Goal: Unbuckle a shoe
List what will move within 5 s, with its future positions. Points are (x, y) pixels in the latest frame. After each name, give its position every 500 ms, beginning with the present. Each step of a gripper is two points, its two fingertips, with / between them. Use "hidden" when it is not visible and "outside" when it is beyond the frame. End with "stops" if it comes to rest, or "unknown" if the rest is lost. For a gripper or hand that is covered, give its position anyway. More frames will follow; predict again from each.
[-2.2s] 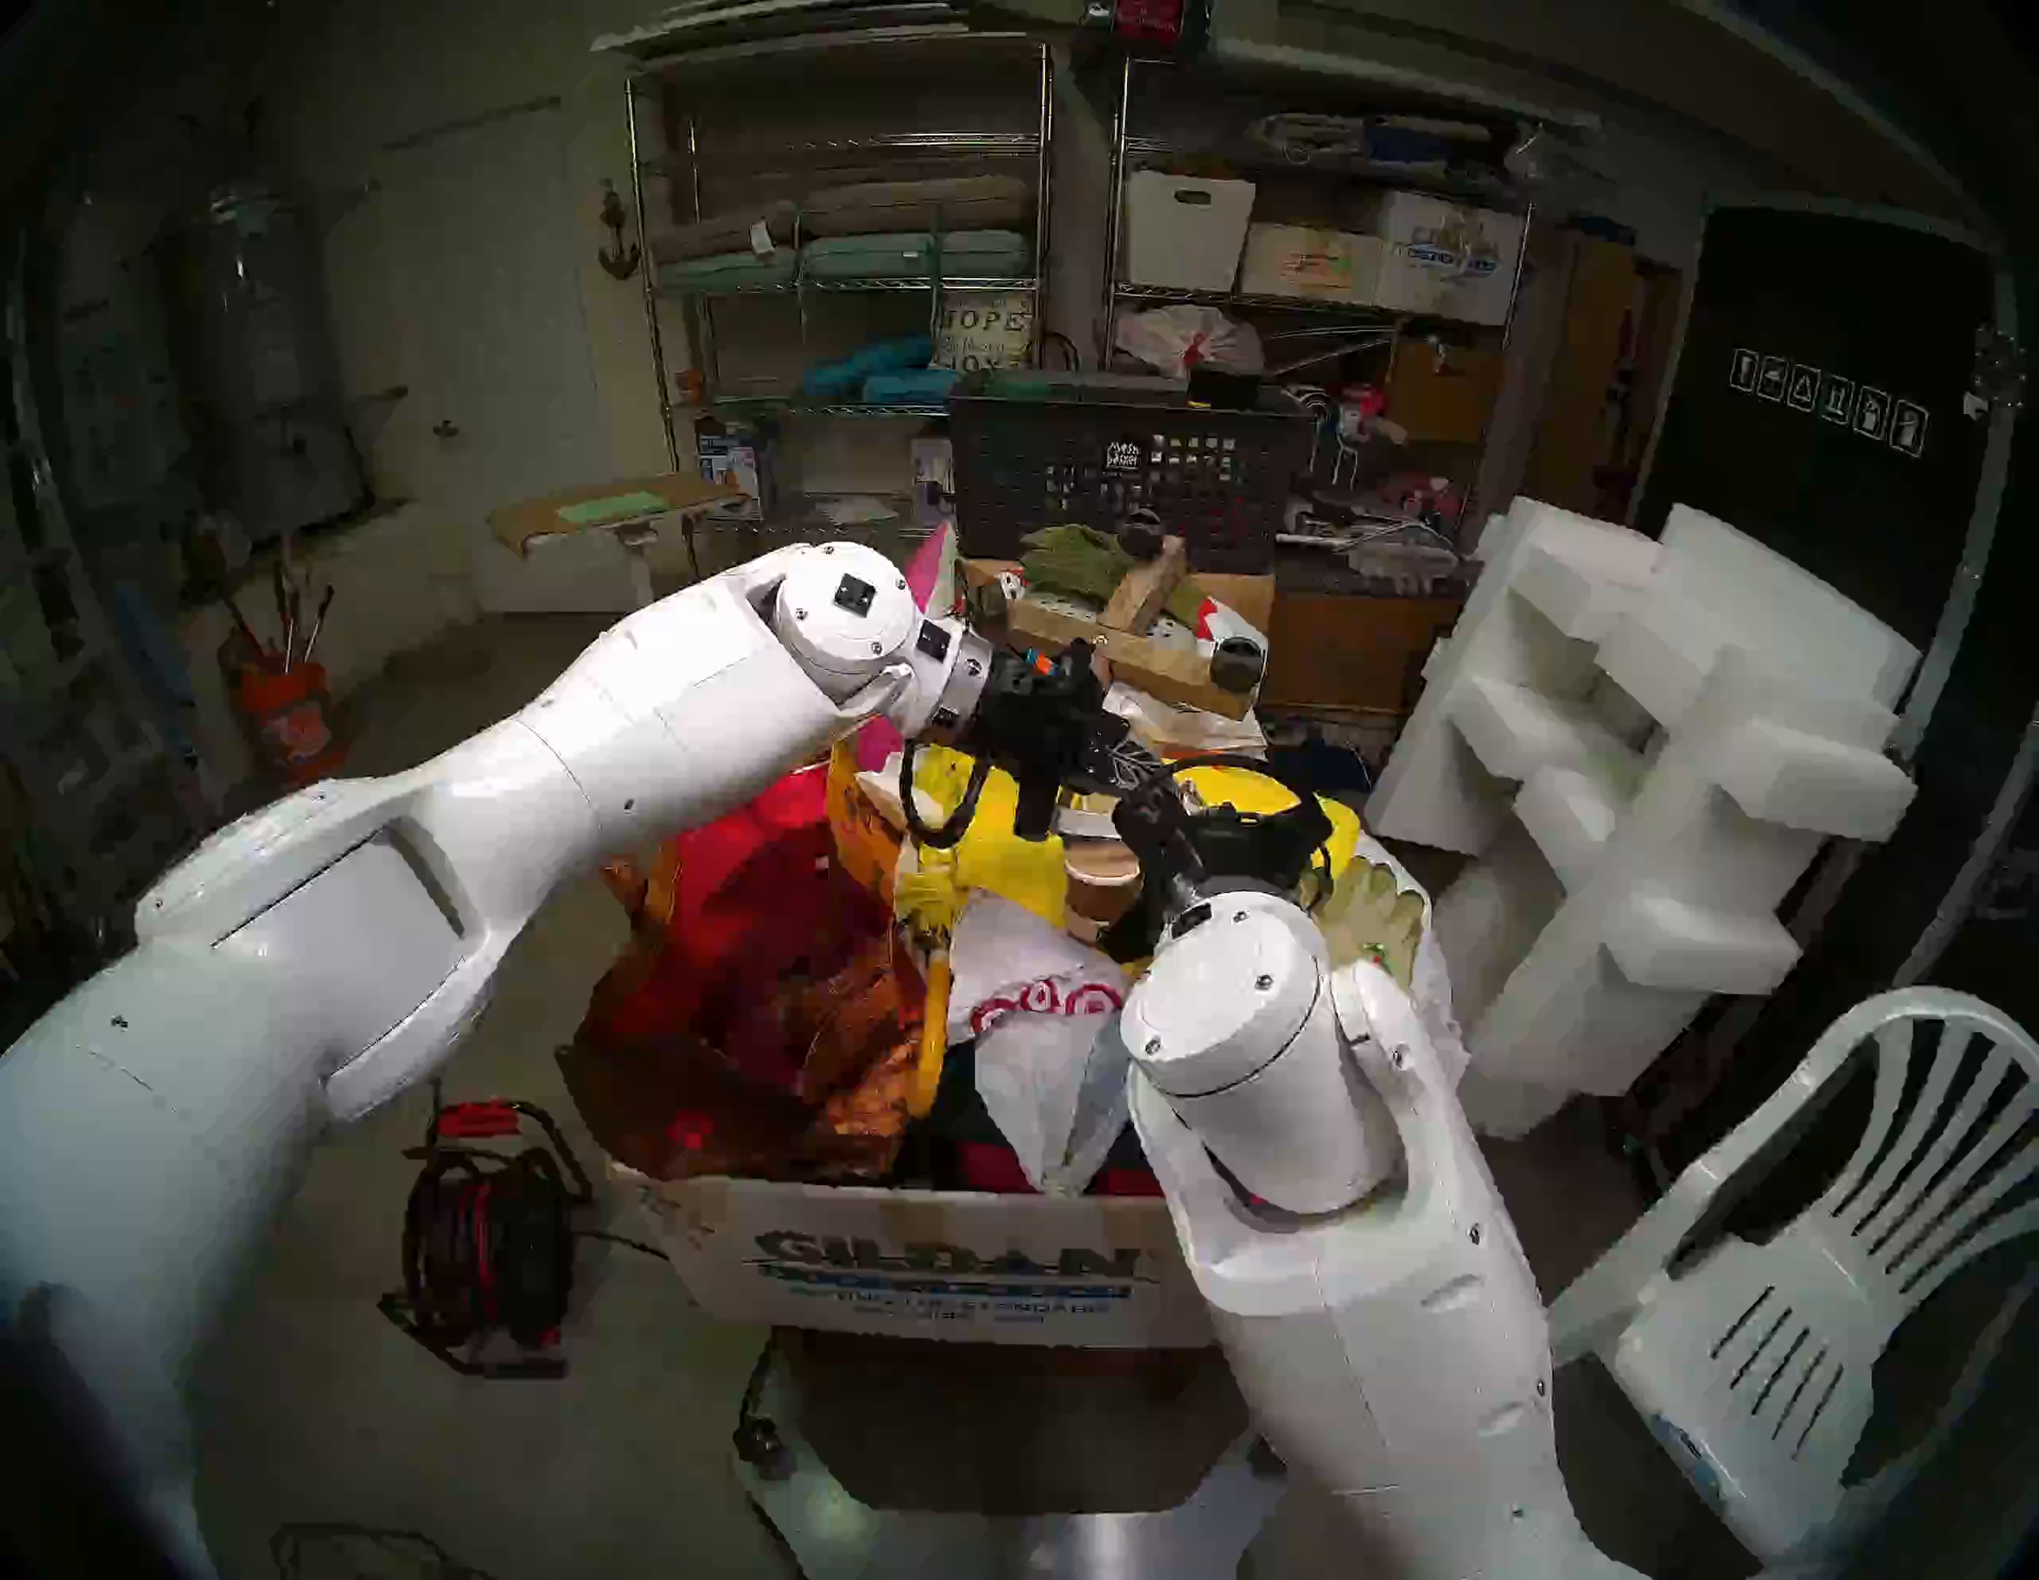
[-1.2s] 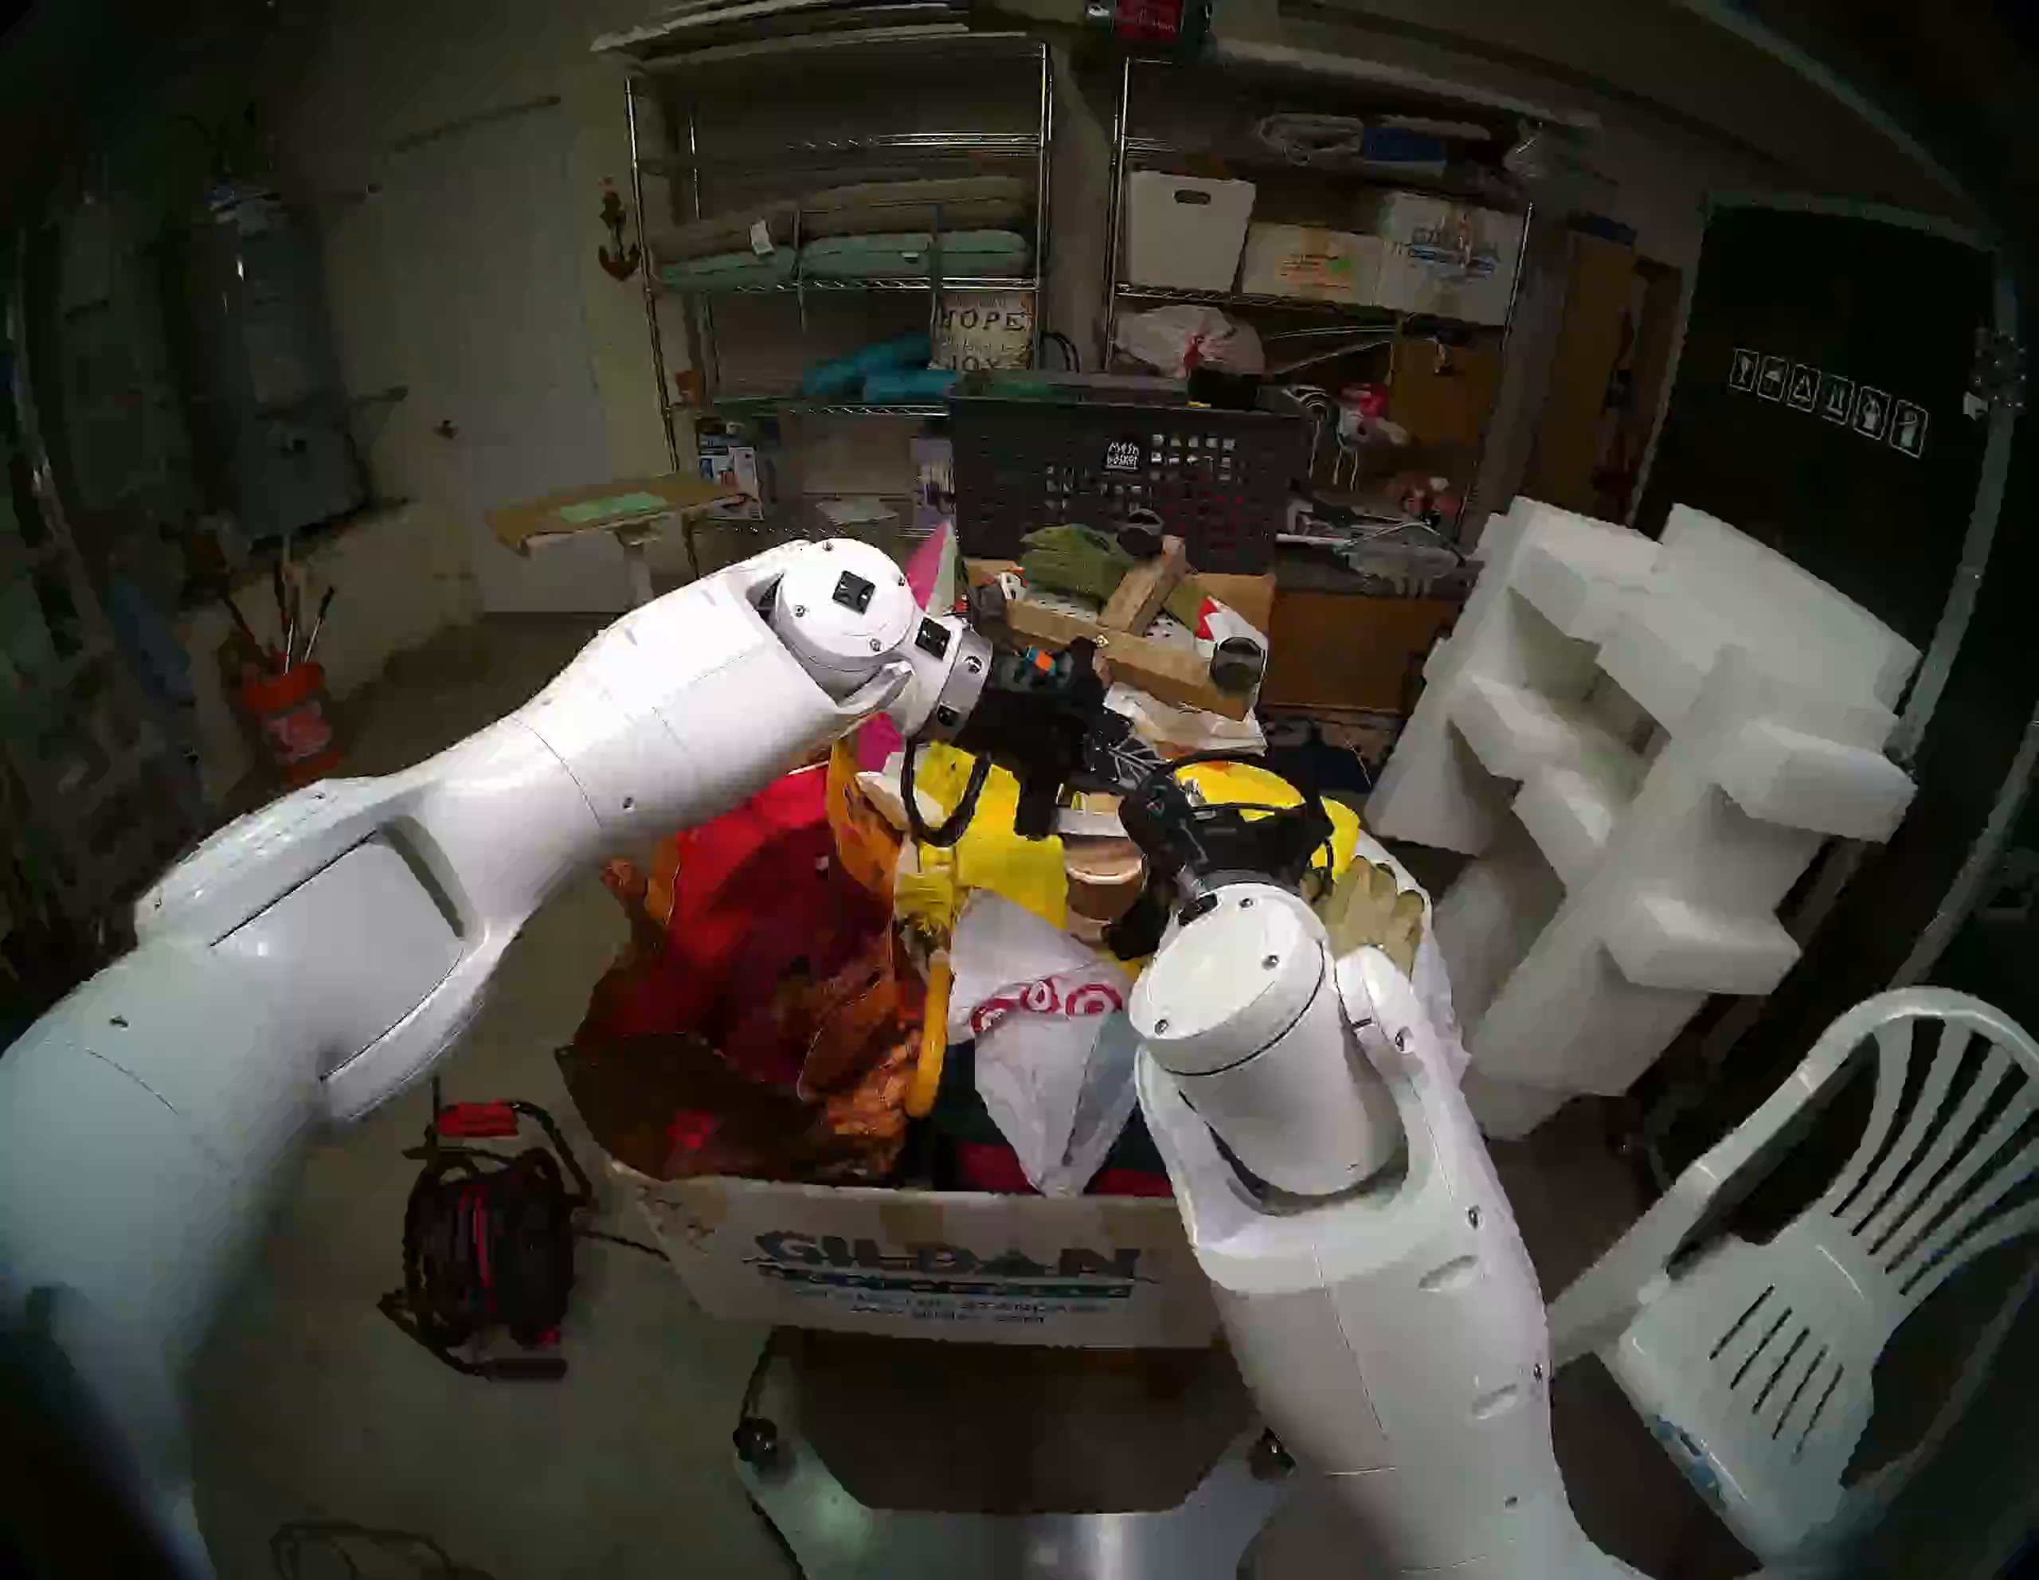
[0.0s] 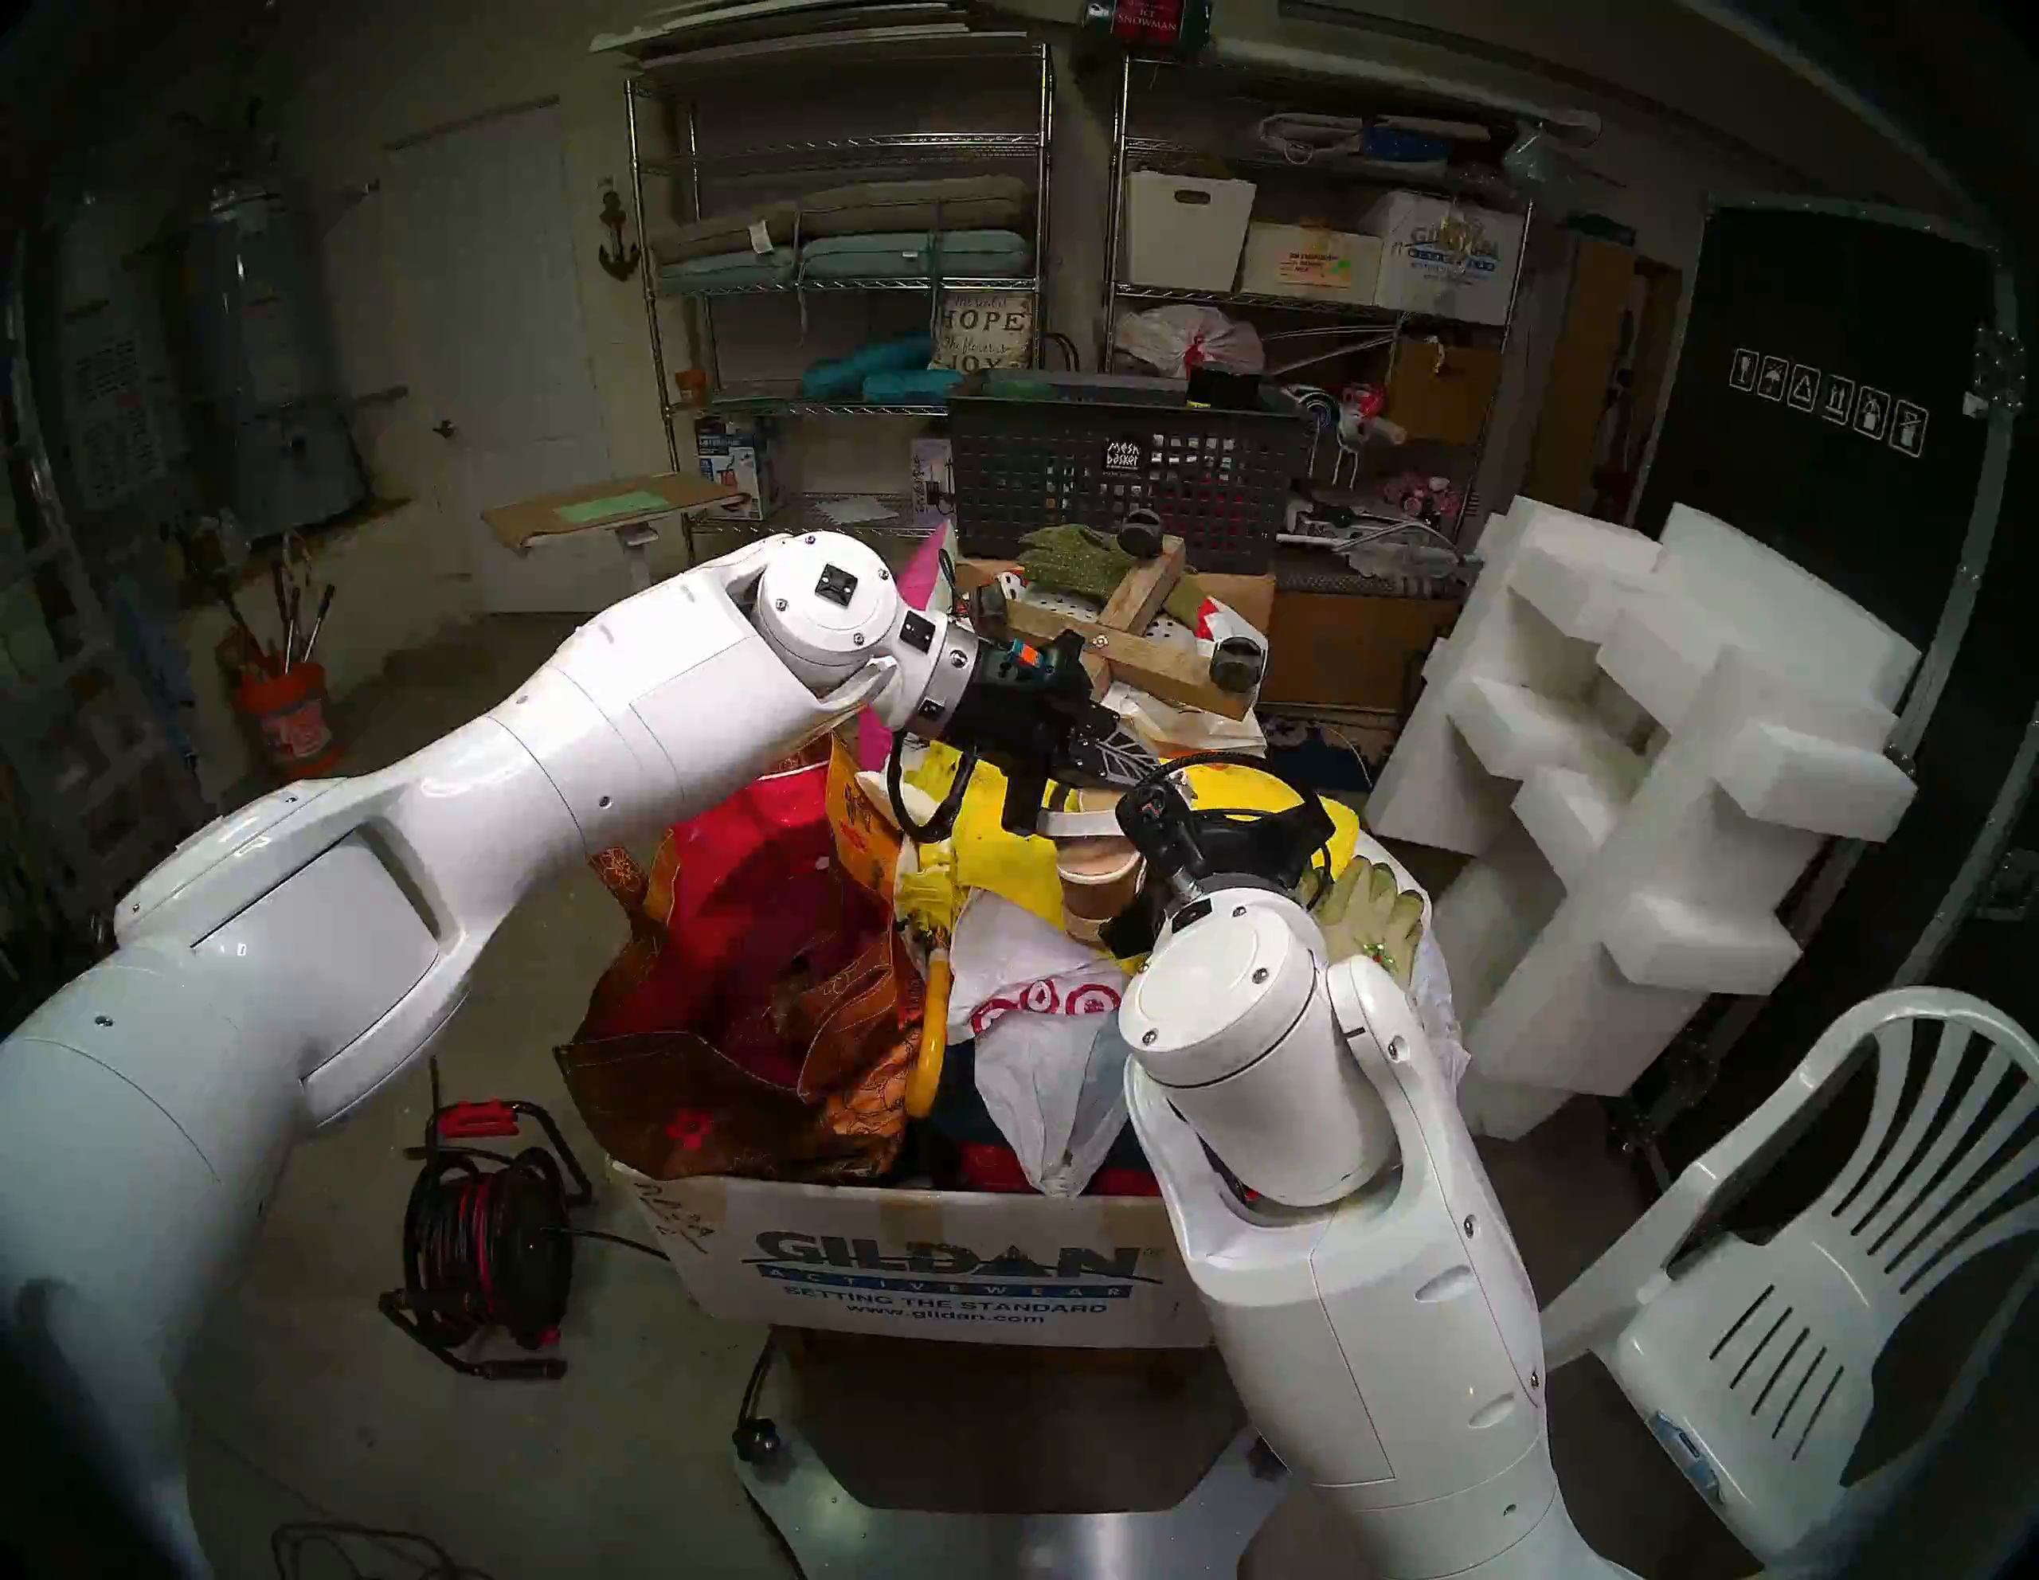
robot's right gripper: (1195, 814)/(1192, 816) (1193, 805)/(1190, 807) (1189, 791)/(1186, 793) (1186, 786)/(1183, 788) (1215, 775)/(1188, 790) (1236, 788)/(1194, 811) (1247, 793)/(1205, 816) (1215, 778)/(1176, 798) (1205, 782)/(1171, 800) stops

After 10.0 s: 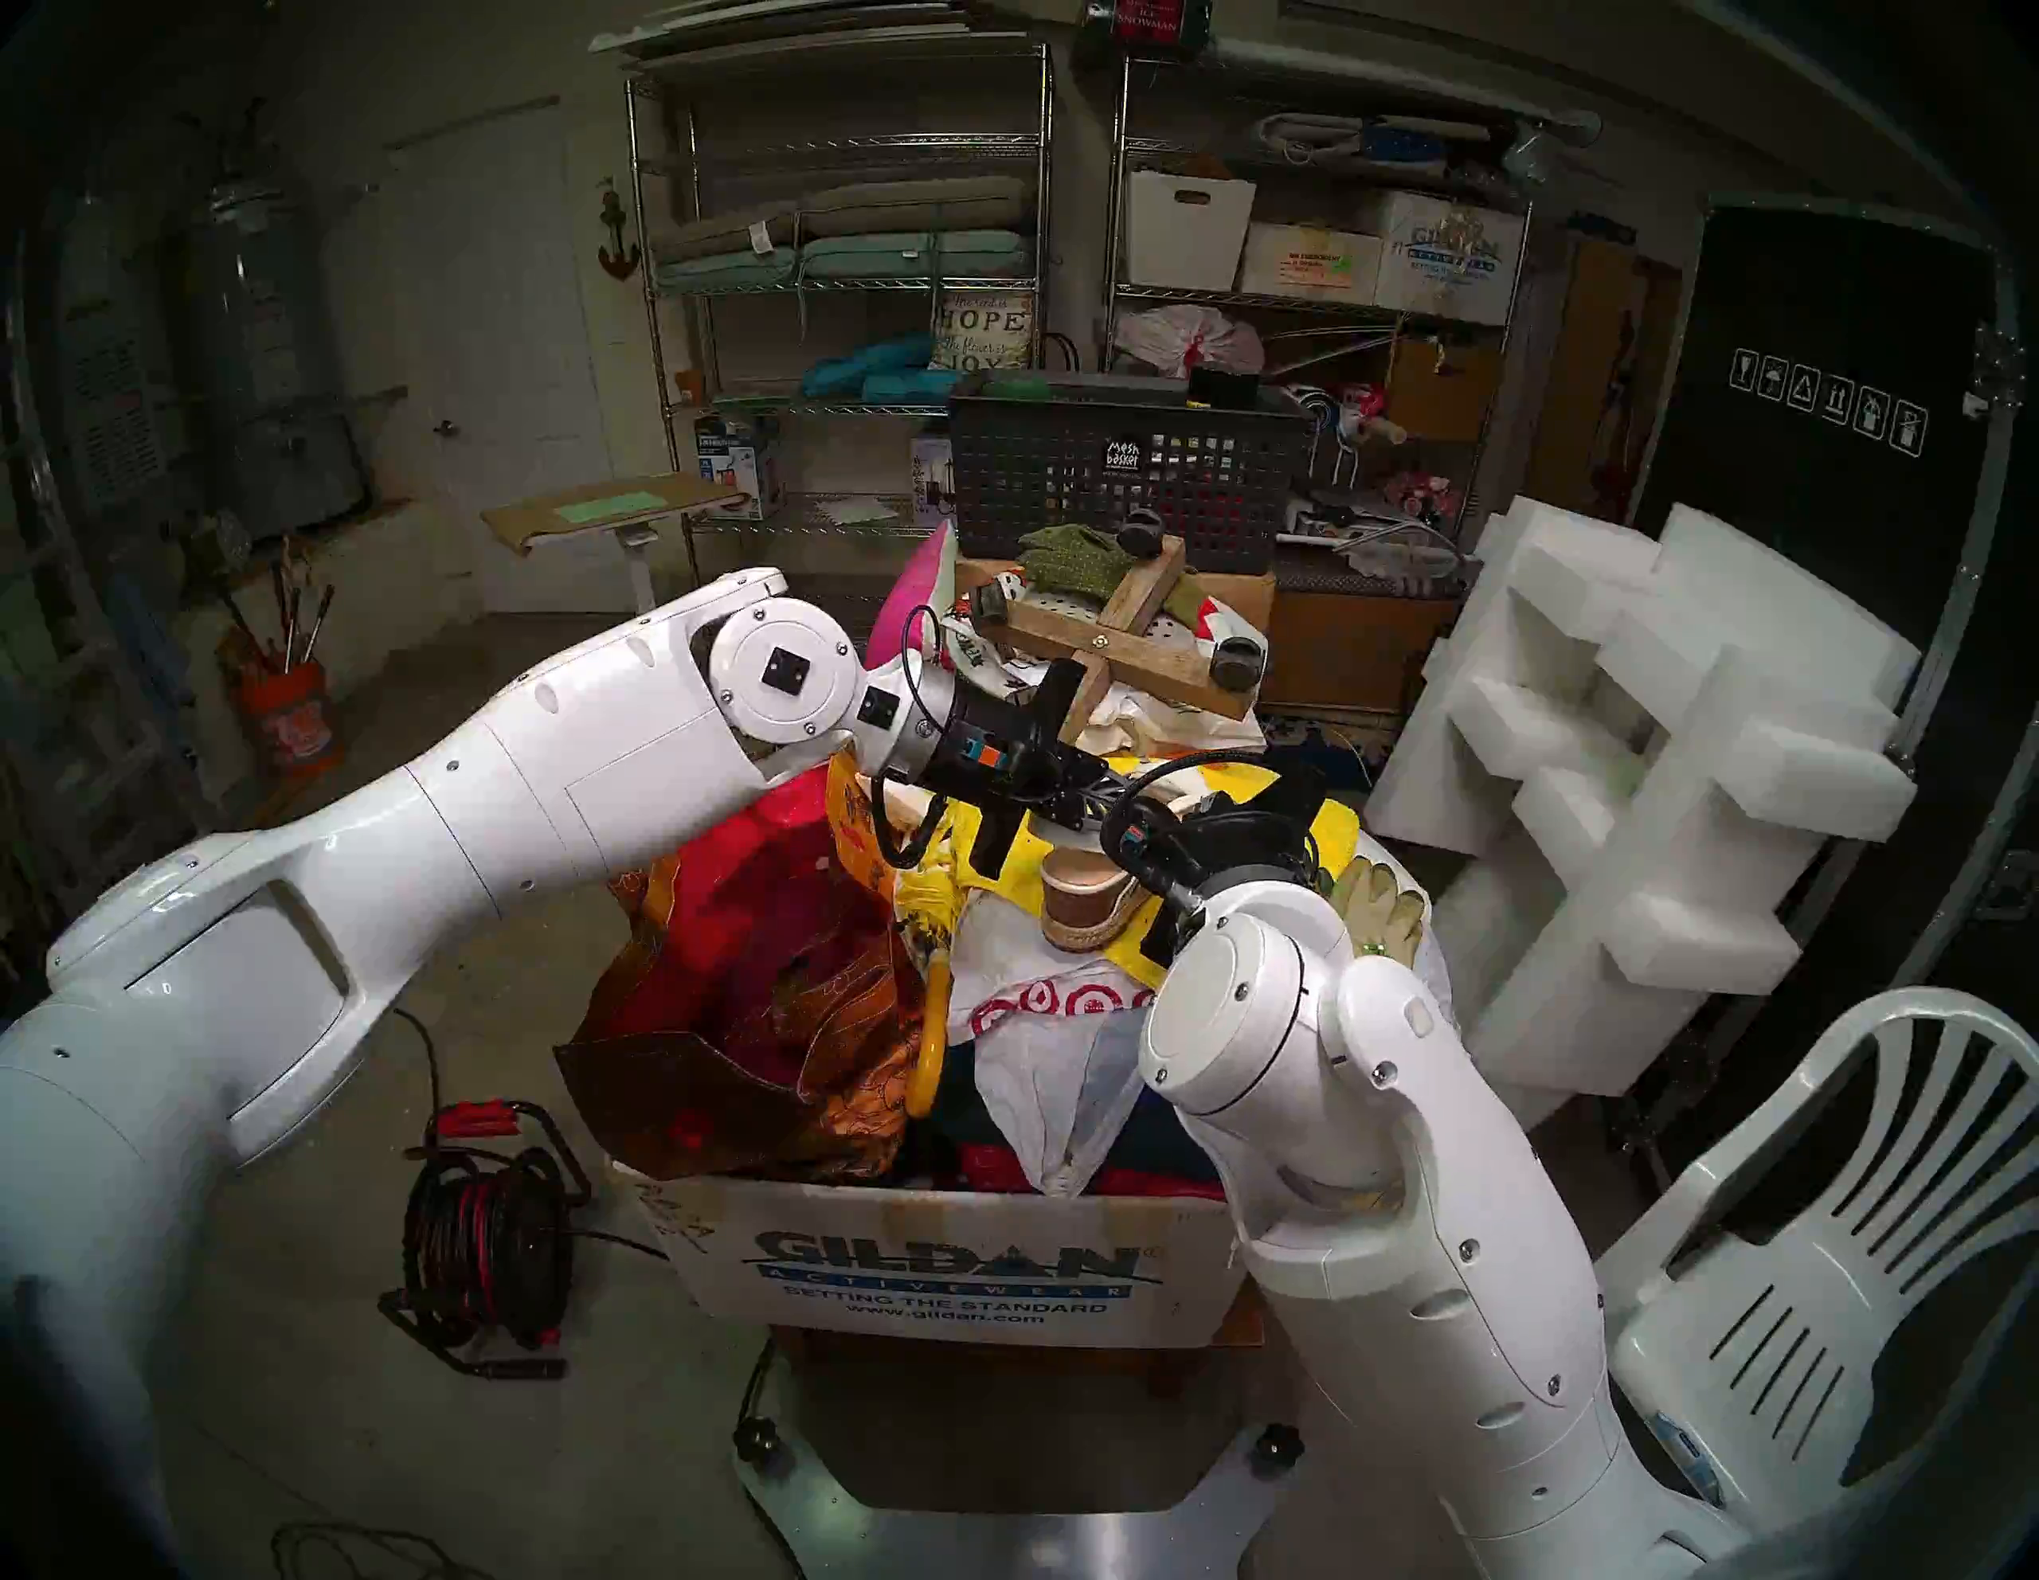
robot's right gripper: (1211, 800)/(1208, 803) (1217, 791)/(1190, 815) (1206, 799)/(1162, 842) (1201, 802)/(1168, 833) (1224, 794)/(1190, 826) (1215, 802)/(1182, 834) (1191, 813)/(1187, 816) (1191, 791)/(1185, 798) (1196, 797)/(1174, 819) stops

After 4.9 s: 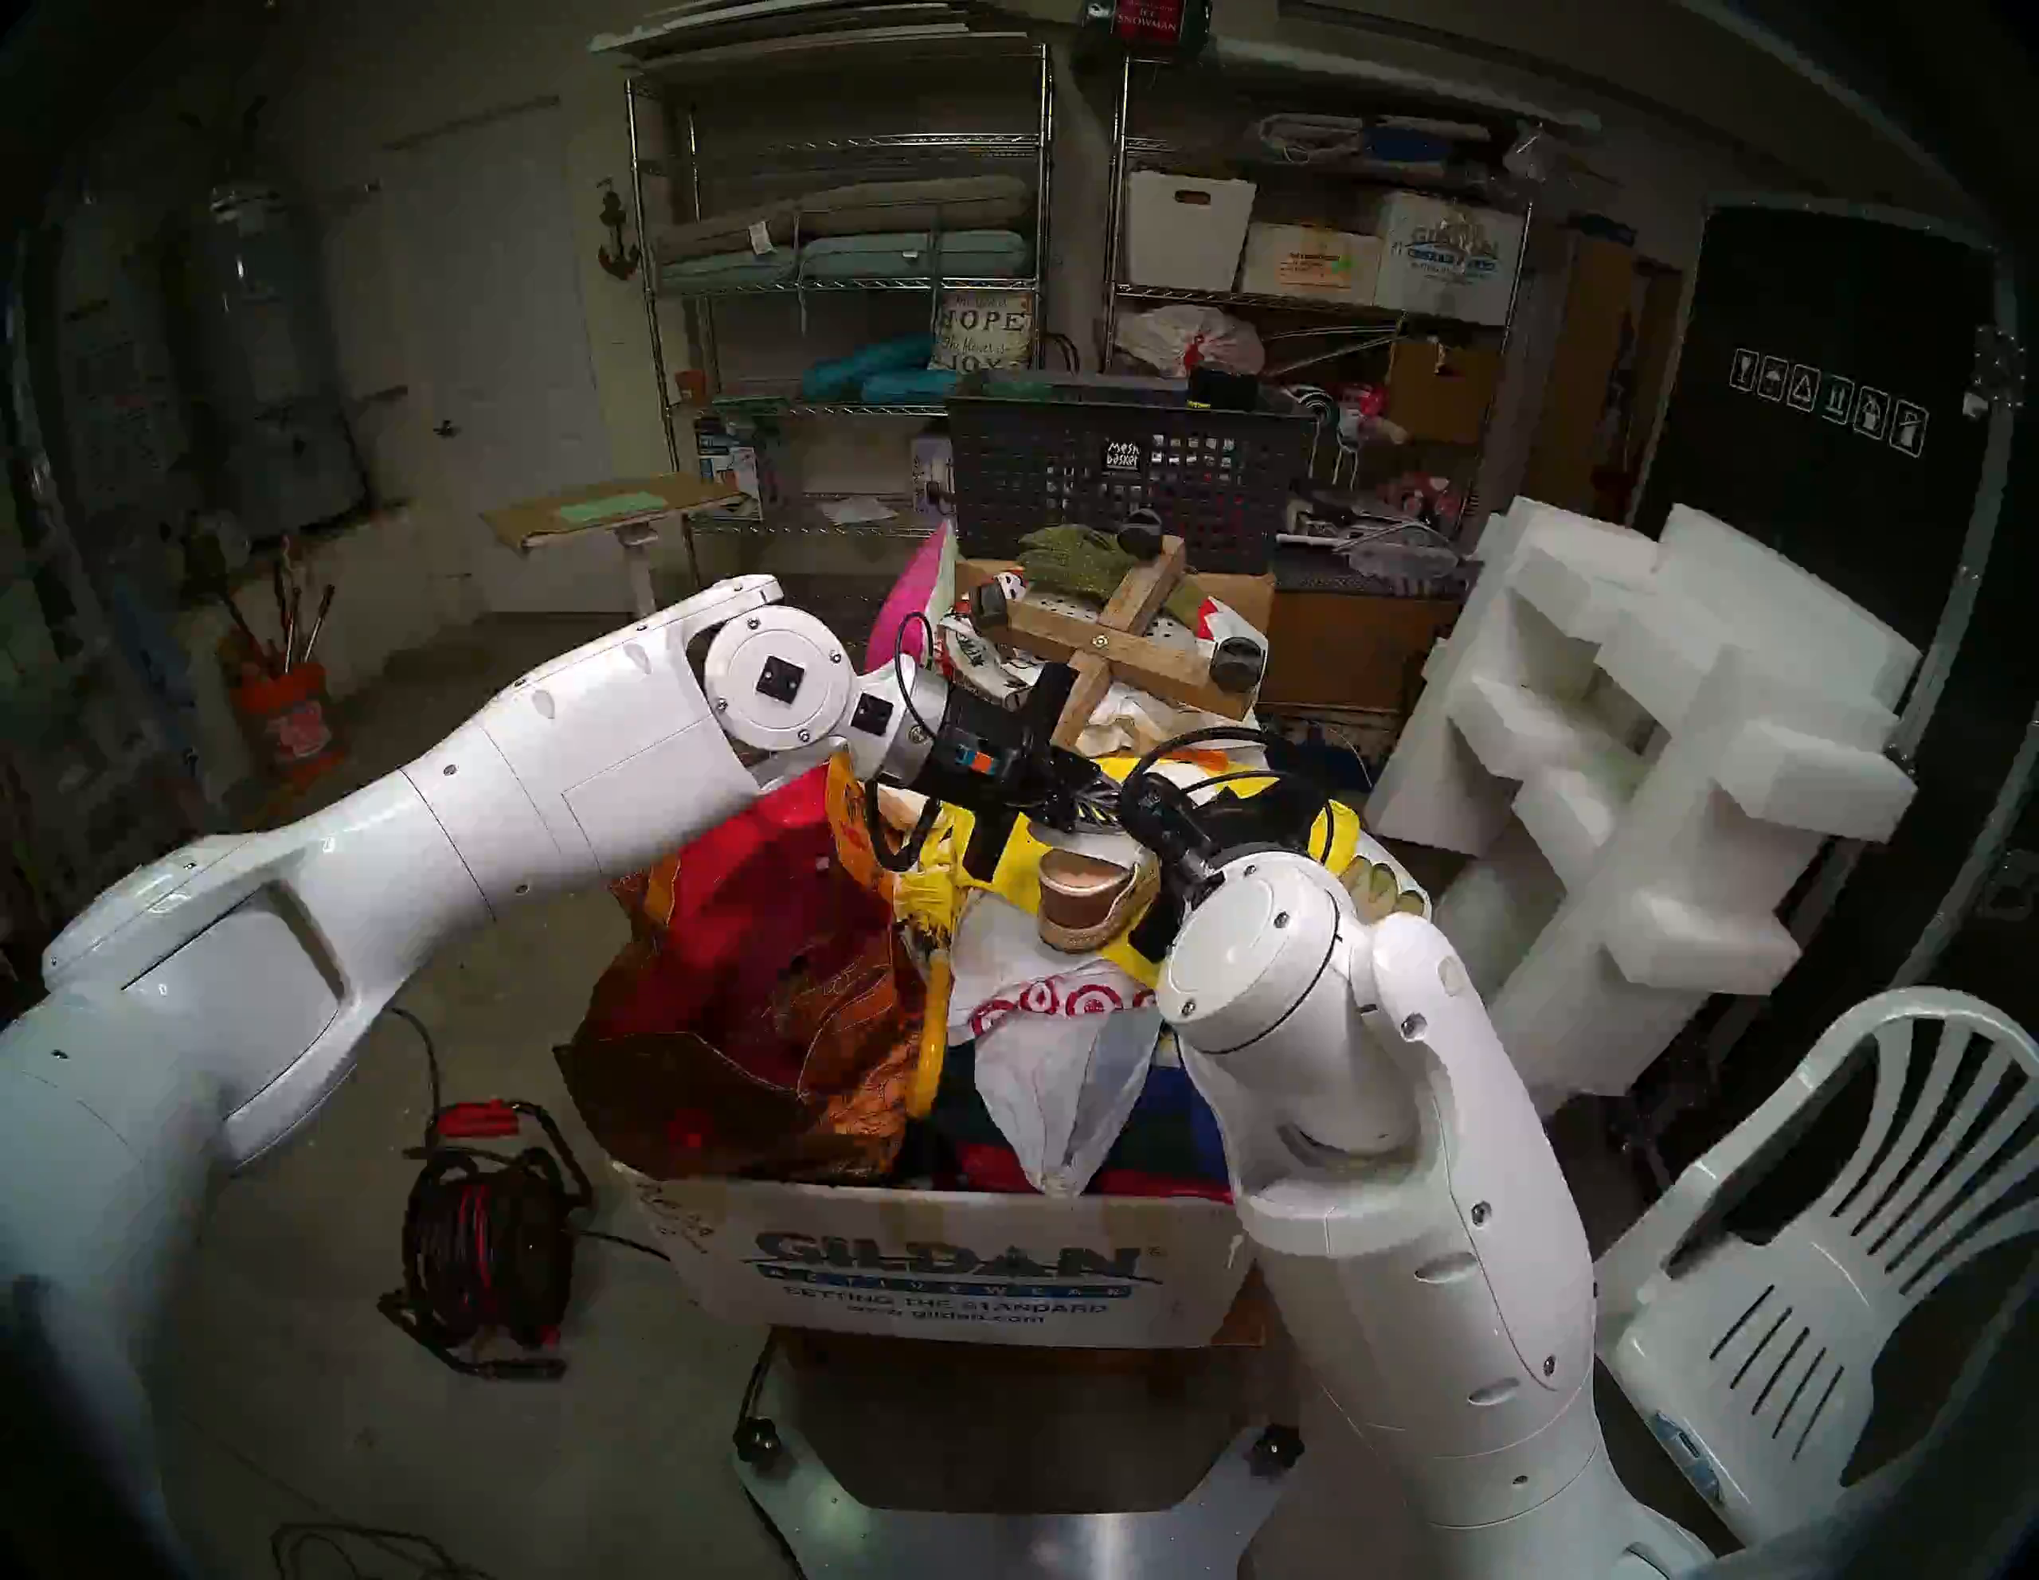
robot's left gripper: (1146, 818)/(1145, 822) (1147, 818)/(1145, 822) (1146, 797)/(1137, 816) (1134, 773)/(1126, 795) (1128, 780)/(1127, 784) (1141, 789)/(1138, 799) (1144, 774)/(1138, 795) (1154, 765)/(1148, 790) (1159, 755)/(1151, 792) stops
robot's right gripper: (1214, 796)/(1182, 828) (1195, 805)/(1192, 808) (1197, 783)/(1194, 786) (1194, 778)/(1191, 781) (1193, 771)/(1190, 774) stops

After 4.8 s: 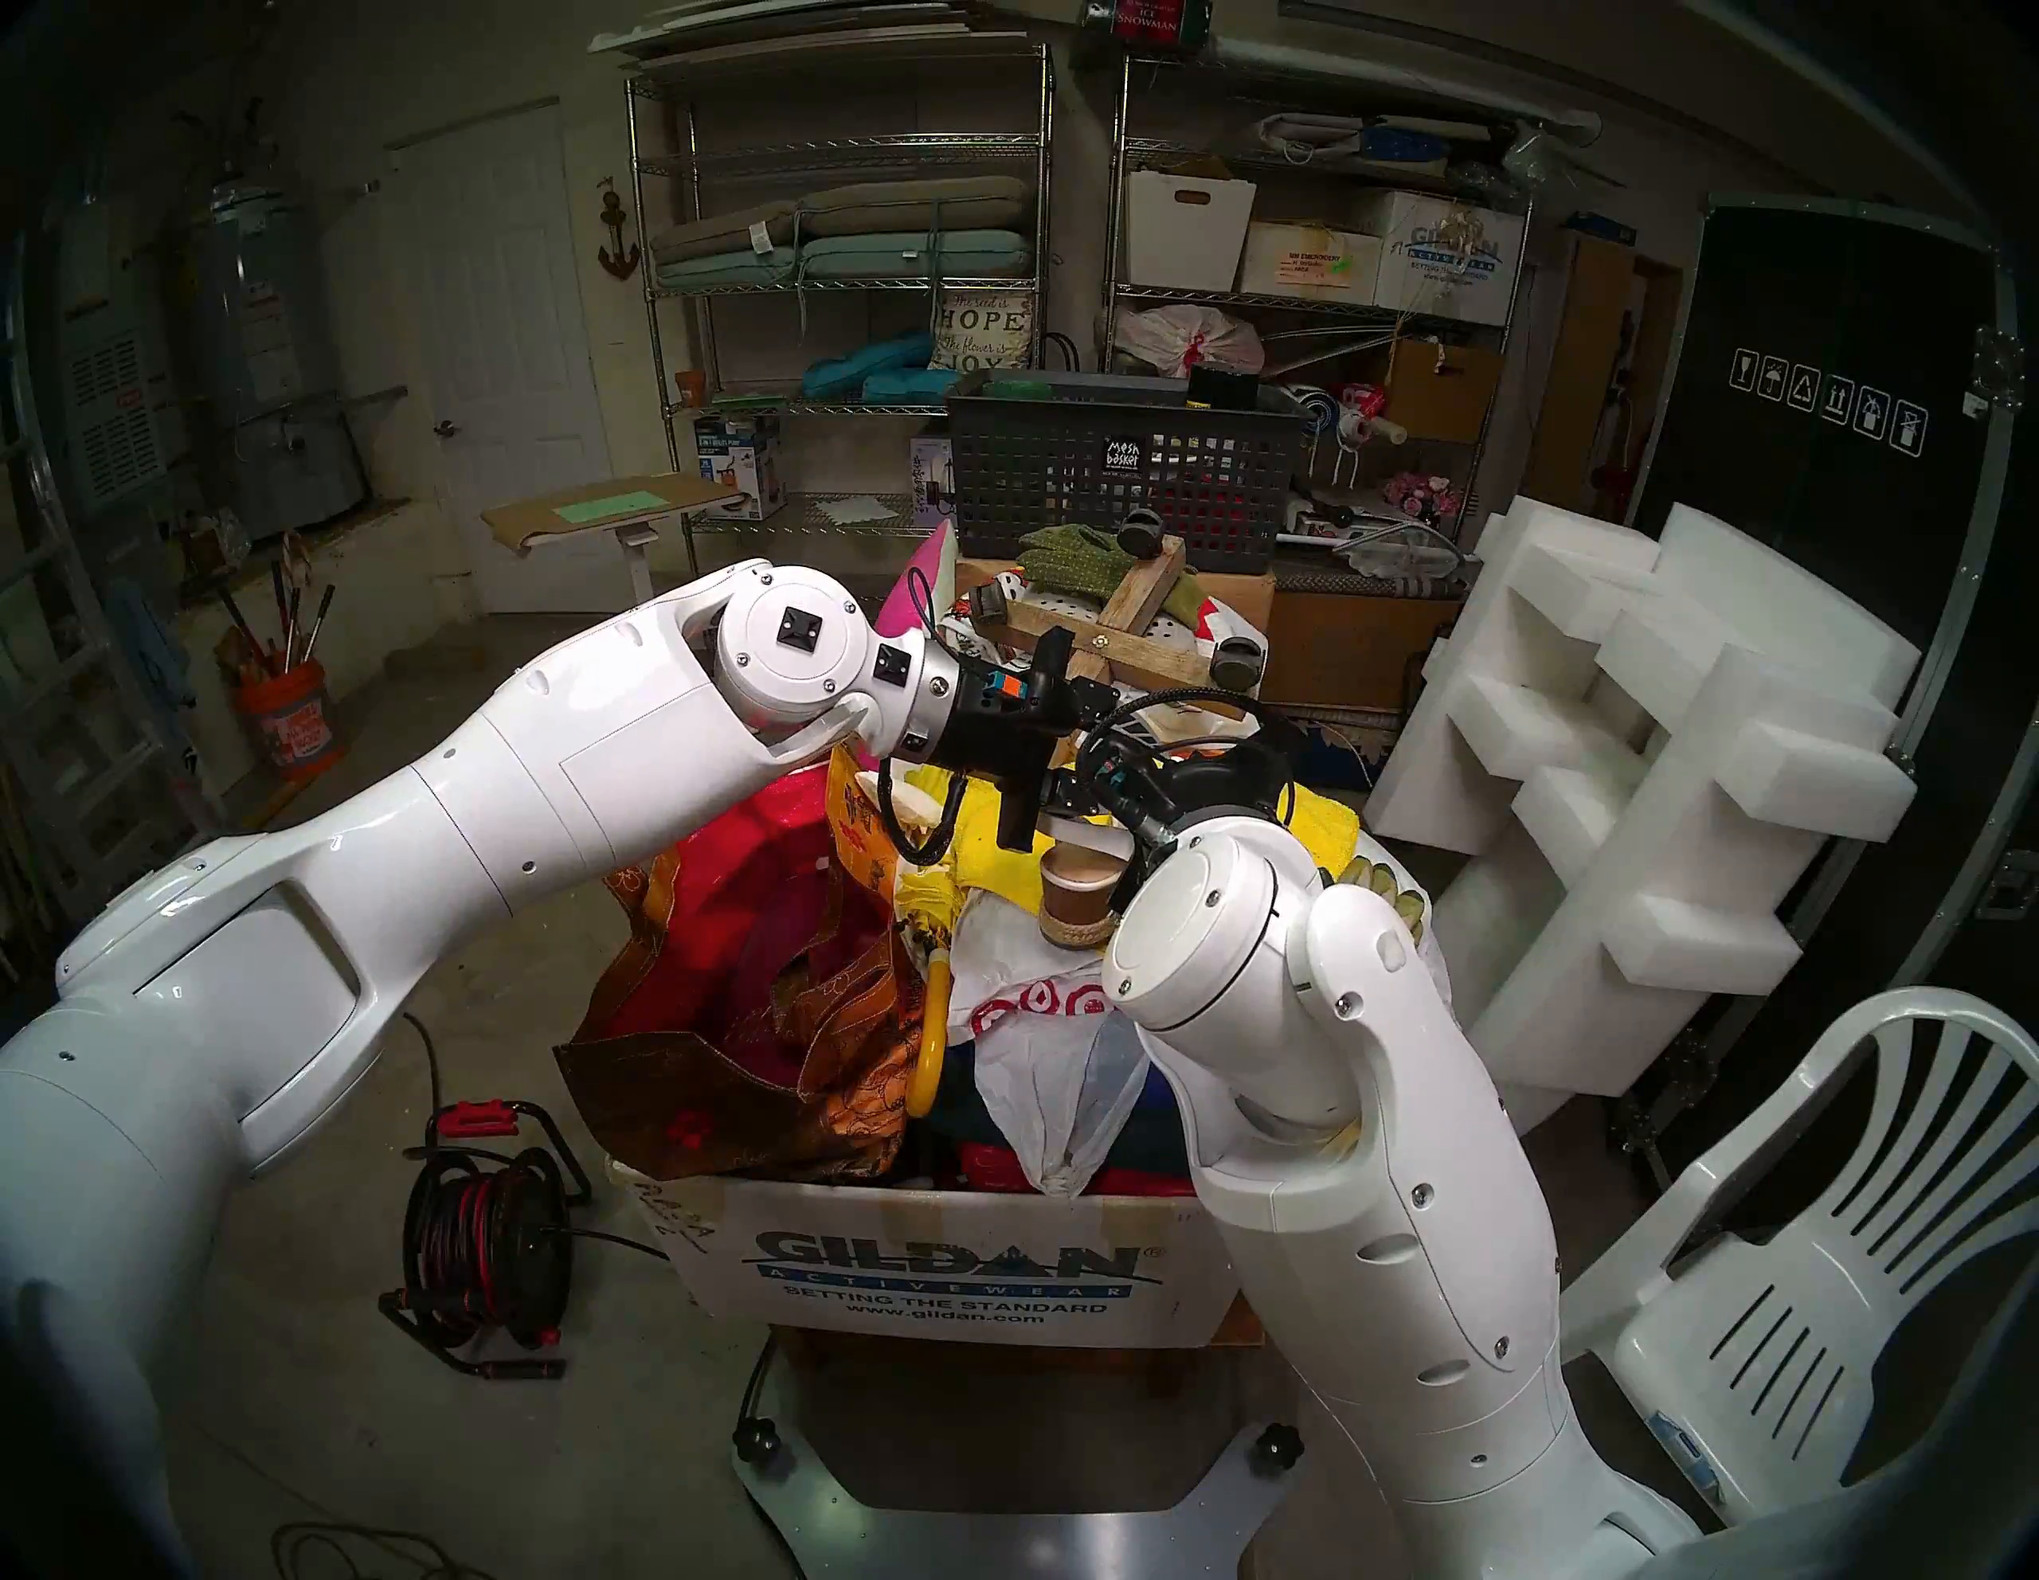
robot's right gripper: (1185, 764)/(1182, 767) (1180, 768)/(1178, 771) (1181, 773)/(1178, 777) (1193, 777)/(1190, 780) (1185, 777)/(1182, 780) (1177, 771)/(1152, 797) (1190, 798)/(1168, 819) (1153, 808)/(1127, 832) (1162, 779)/(1132, 805) stops

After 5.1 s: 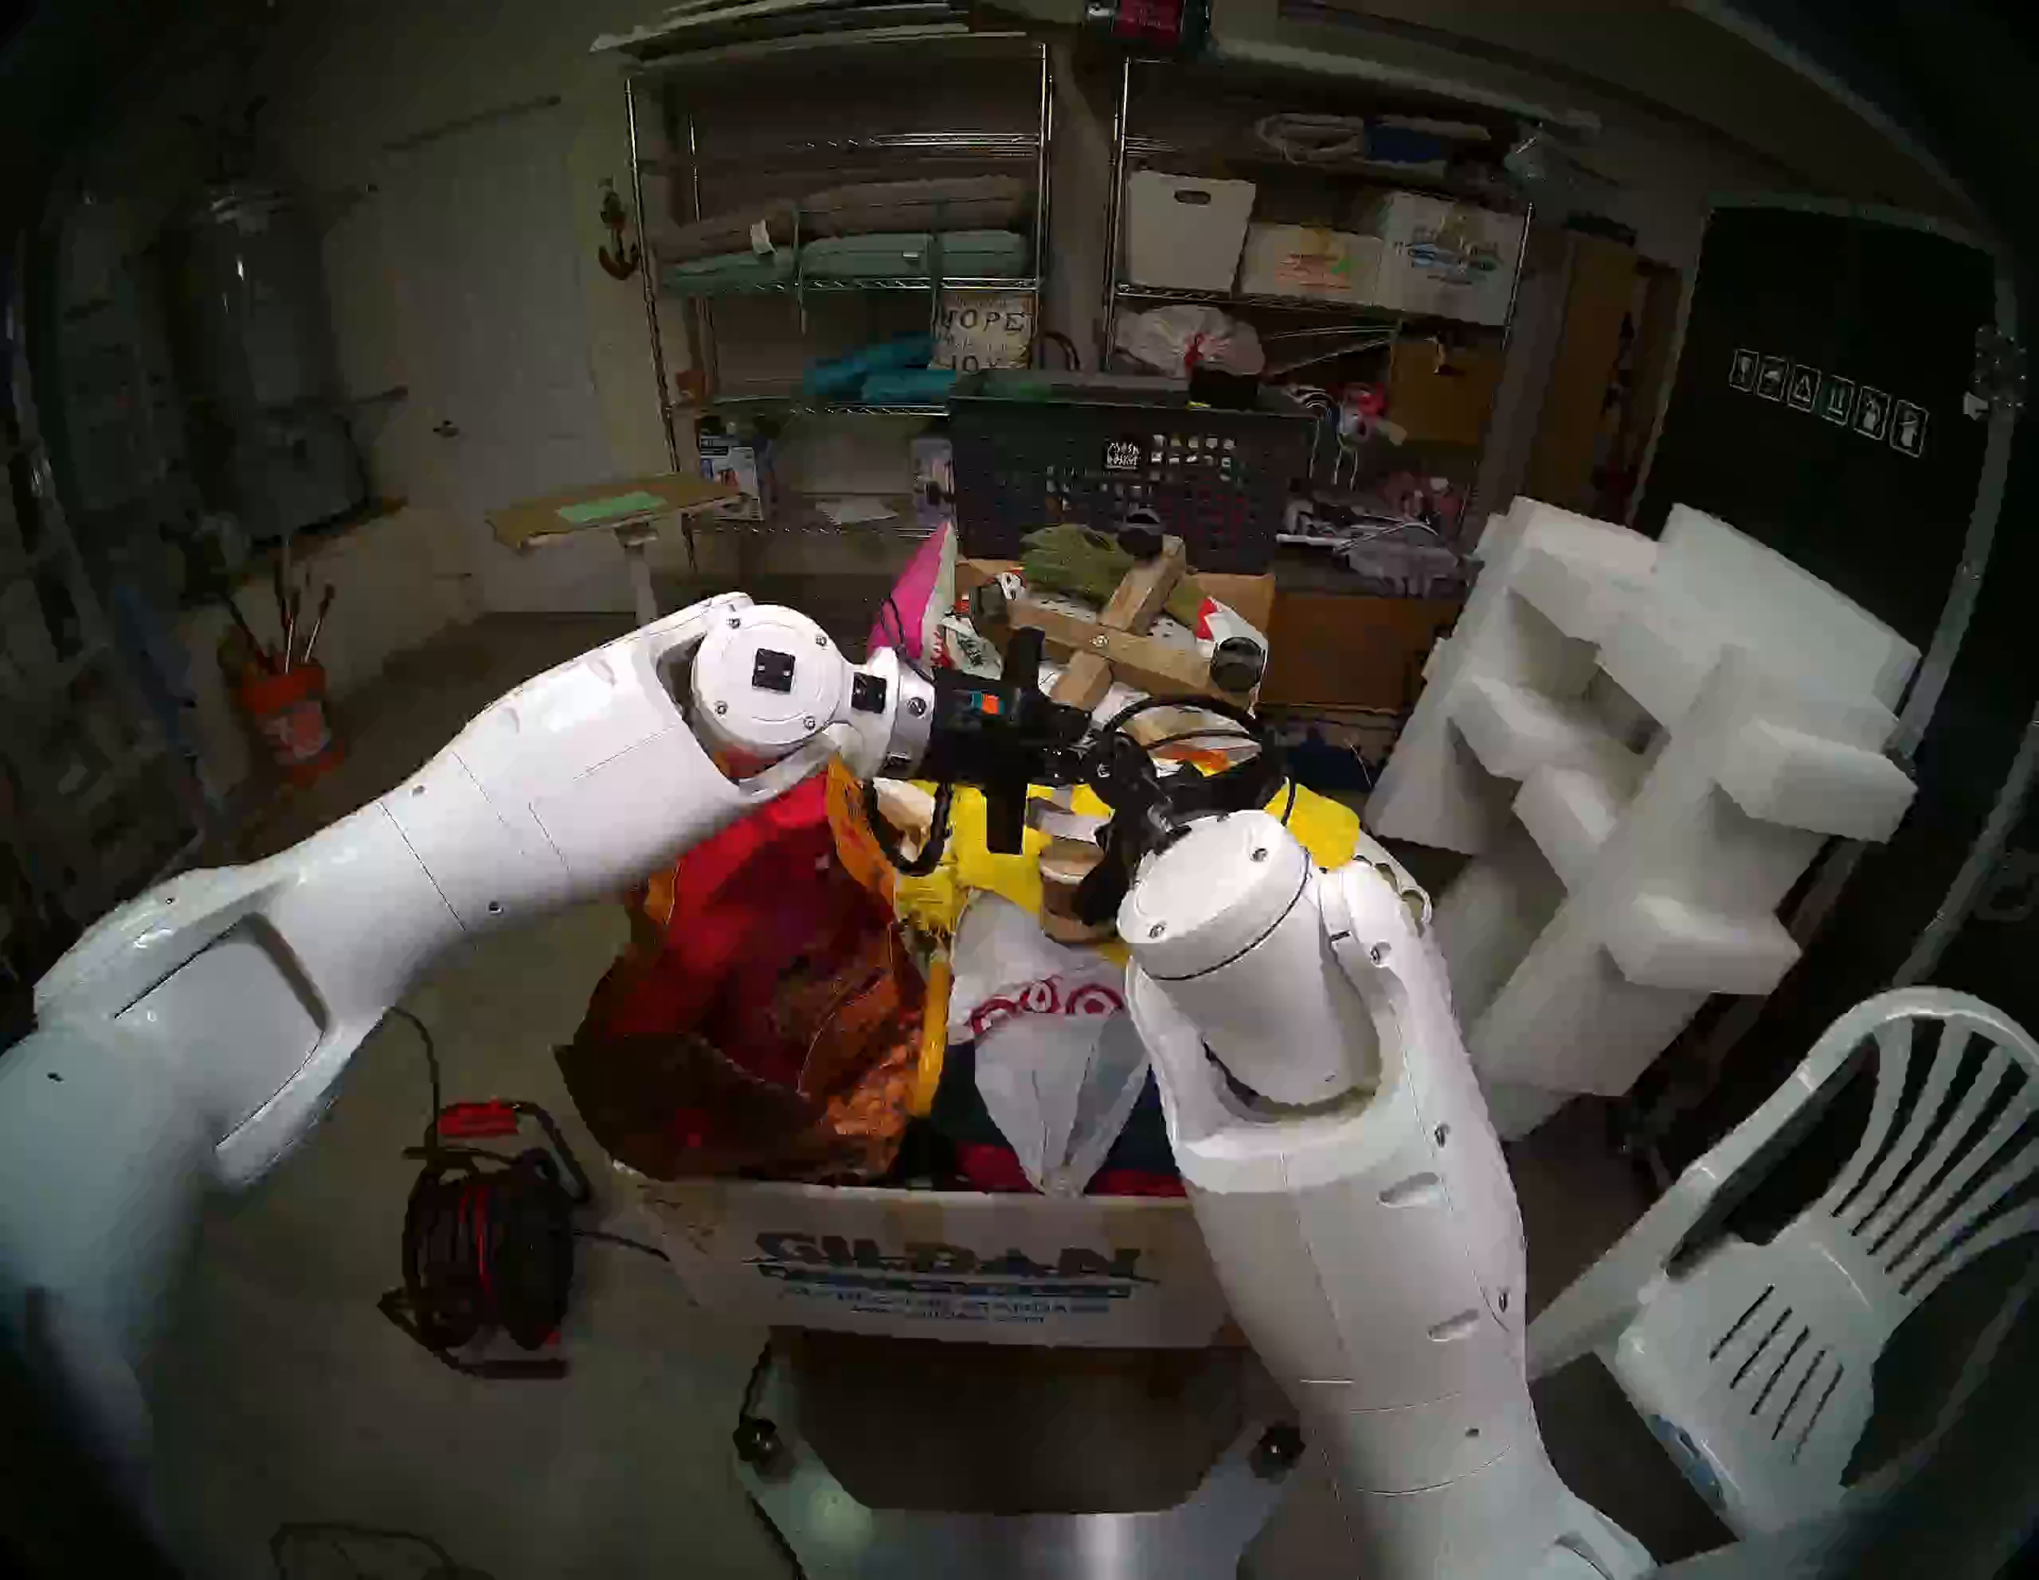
robot's right gripper: (1160, 782)/(1125, 809) (1157, 767)/(1123, 787) (1152, 783)/(1122, 799) (1157, 787)/(1129, 801) (1165, 782)/(1137, 795) (1159, 784)/(1131, 798) (1159, 784)/(1128, 799) (1146, 789)/(1116, 803) (1132, 793)/(1127, 795) (1165, 801)/(1162, 802) (1178, 803)/(1174, 805)

